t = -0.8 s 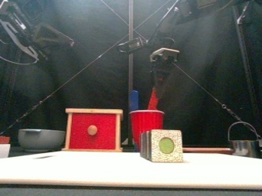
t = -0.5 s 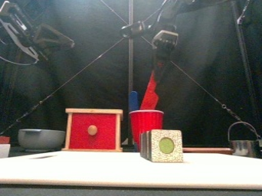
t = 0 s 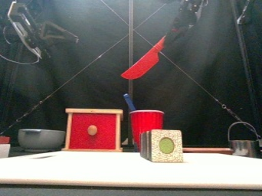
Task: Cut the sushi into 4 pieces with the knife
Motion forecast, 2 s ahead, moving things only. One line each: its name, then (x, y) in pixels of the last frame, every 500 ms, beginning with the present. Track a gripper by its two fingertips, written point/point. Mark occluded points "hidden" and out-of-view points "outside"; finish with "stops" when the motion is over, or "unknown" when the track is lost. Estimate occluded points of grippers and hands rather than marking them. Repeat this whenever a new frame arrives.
red plastic knife: (148, 60) (142, 55) (137, 52) stops
left gripper: (78, 38)/(77, 42) (90, 41)/(90, 53) (102, 44)/(102, 62) (110, 49)/(109, 63) (114, 56)/(111, 62)

